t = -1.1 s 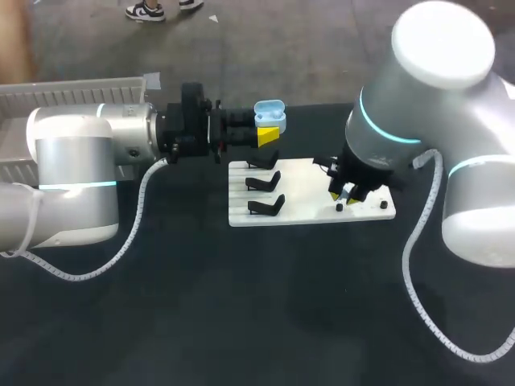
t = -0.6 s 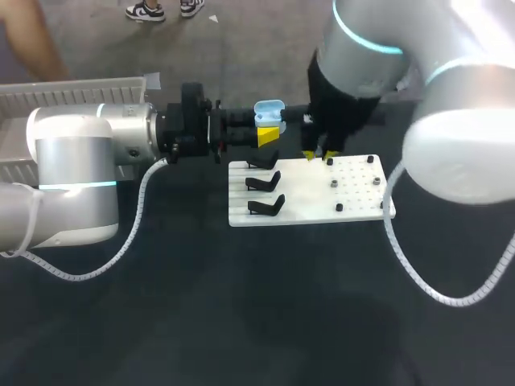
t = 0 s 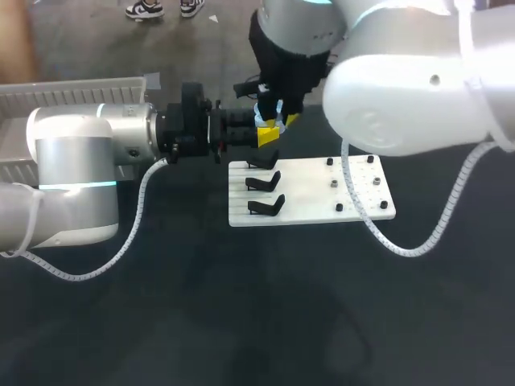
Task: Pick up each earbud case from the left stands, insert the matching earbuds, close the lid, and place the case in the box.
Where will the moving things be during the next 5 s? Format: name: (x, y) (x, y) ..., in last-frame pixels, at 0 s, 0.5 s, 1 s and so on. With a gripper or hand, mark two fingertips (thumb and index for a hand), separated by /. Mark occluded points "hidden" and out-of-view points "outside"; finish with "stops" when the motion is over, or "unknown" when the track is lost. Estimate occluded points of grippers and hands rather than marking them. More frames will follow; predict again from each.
light blue earbud: (281, 125) (271, 116) (270, 116) (269, 115) (266, 114) stops
robot's right gripper: (273, 122)/(283, 120) (265, 115)/(274, 112) (265, 115)/(275, 112) (264, 113)/(273, 110) (259, 112)/(268, 109) stops

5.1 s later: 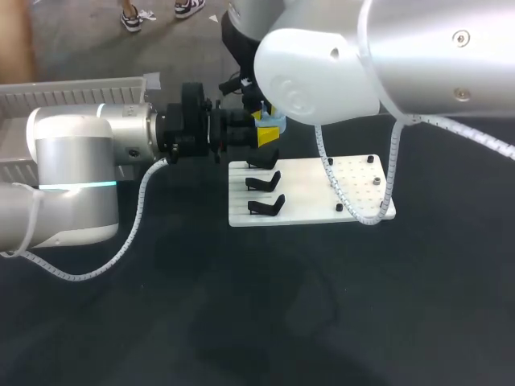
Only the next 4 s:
light blue earbud case: (270, 119) (270, 119) (272, 119) (271, 119) (271, 119) (270, 120) (270, 121) (205, 96) (123, 64)
bystander's hand: outside outside outside (246, 16)/(240, 26) (251, 26)/(246, 38) (258, 27)/(253, 38) (265, 24)/(261, 35) (276, 26)/(271, 38) (287, 30)/(282, 42)
robot's left gripper: (277, 121)/(278, 130) (277, 121)/(278, 130) (278, 121)/(278, 130) (278, 121)/(279, 130) (278, 121)/(278, 130) (278, 121)/(278, 130) (278, 121)/(278, 130) (219, 72)/(222, 81) (126, 65)/(131, 73)
robot's right gripper: (260, 115)/(268, 111) (260, 117)/(269, 113) (257, 119)/(270, 113) (254, 117)/(271, 110) (257, 85)/(276, 79) (270, 100)/(287, 95) (272, 104)/(291, 100) (298, 96)/(328, 96) (285, 129)/(338, 130)

